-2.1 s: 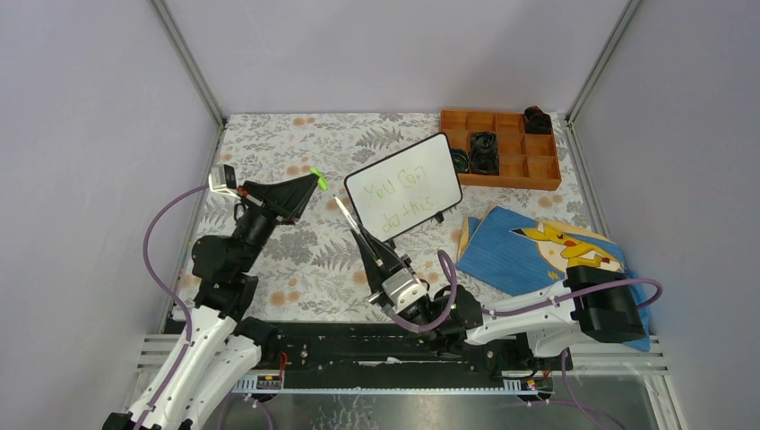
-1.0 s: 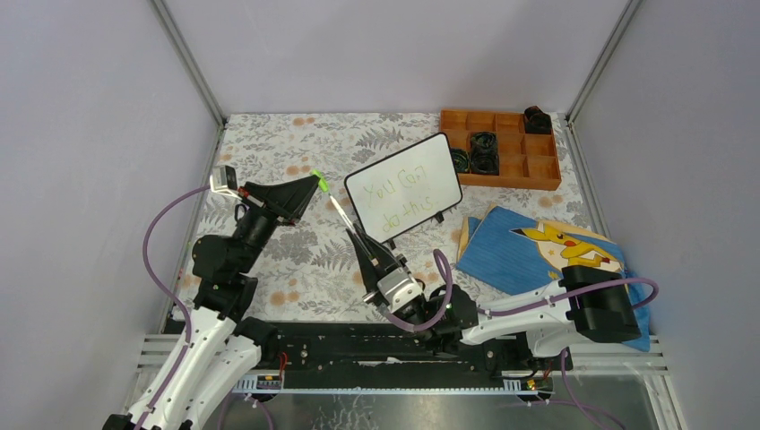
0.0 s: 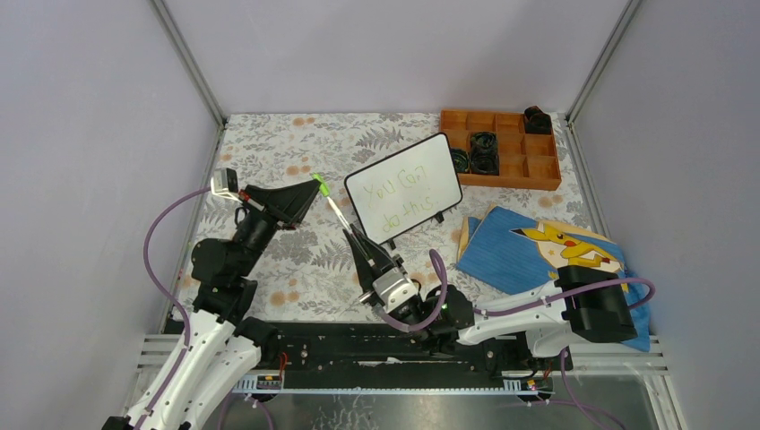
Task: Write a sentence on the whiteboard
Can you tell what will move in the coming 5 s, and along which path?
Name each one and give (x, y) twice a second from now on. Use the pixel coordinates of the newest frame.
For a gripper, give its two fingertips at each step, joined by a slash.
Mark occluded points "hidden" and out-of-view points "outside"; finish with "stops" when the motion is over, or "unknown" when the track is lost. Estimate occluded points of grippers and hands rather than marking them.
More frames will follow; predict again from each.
white marker pen: (350, 228) (344, 226) (340, 220) (341, 209) (340, 204) (340, 202) (339, 201) (340, 197) (350, 196) (375, 196) (370, 210)
green marker cap: (321, 184) (321, 185) (318, 181) (321, 171) (321, 167) (320, 165) (318, 163) (320, 160) (328, 159) (350, 158) (342, 176)
robot's left gripper: (321, 180)/(321, 180) (321, 182)/(321, 182) (320, 178)/(320, 178) (322, 169)/(322, 169) (324, 165)/(324, 165) (322, 164)/(322, 164) (319, 167)/(318, 167) (332, 175)/(332, 175) (349, 191)/(339, 189) (333, 173)/(327, 172) (346, 166)/(344, 163)
robot's right gripper: (345, 228)/(348, 225) (339, 223)/(342, 220) (335, 215)/(339, 213) (336, 202)/(340, 200) (335, 195)/(339, 194) (334, 193)/(338, 191) (330, 195)/(334, 193) (335, 188)/(339, 186) (336, 185)/(340, 184) (371, 186)/(374, 184) (359, 200)/(363, 197)

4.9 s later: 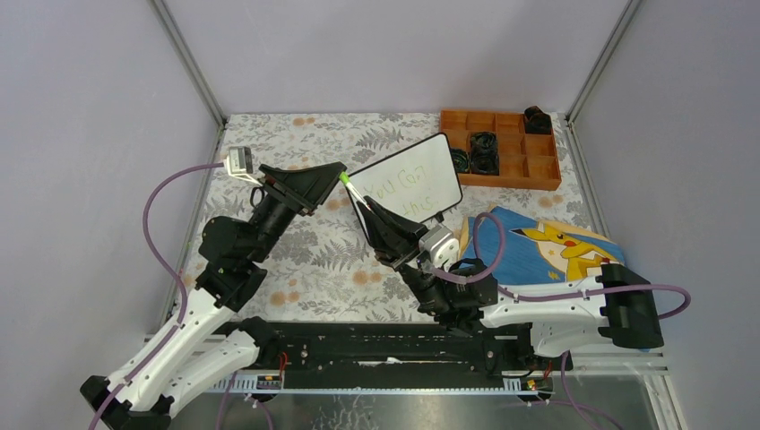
white marker pen: (370, 210) (370, 211) (369, 211) (363, 211) (358, 208) (359, 201) (363, 200) (356, 221) (339, 255) (344, 264) (350, 267)
green marker cap: (342, 176) (342, 177) (341, 177) (339, 176) (334, 172) (335, 165) (337, 166) (333, 192) (325, 233) hidden hidden
robot's left gripper: (345, 166)/(343, 163) (346, 166)/(345, 164) (346, 166)/(346, 166) (347, 166)/(346, 165) (347, 165)/(347, 164) (347, 178)/(346, 177) (362, 192)/(362, 191) (352, 201)/(352, 201) (337, 249)/(337, 249) (342, 268)/(342, 268) (340, 273)/(355, 264)
robot's right gripper: (360, 199)/(363, 197) (359, 200)/(363, 197) (358, 201)/(361, 198) (355, 199)/(358, 197) (351, 196)/(355, 194) (349, 197)/(352, 194) (354, 194)/(357, 192) (352, 225)/(383, 198) (393, 252)/(423, 231) (405, 255)/(436, 239) (410, 253)/(441, 237)

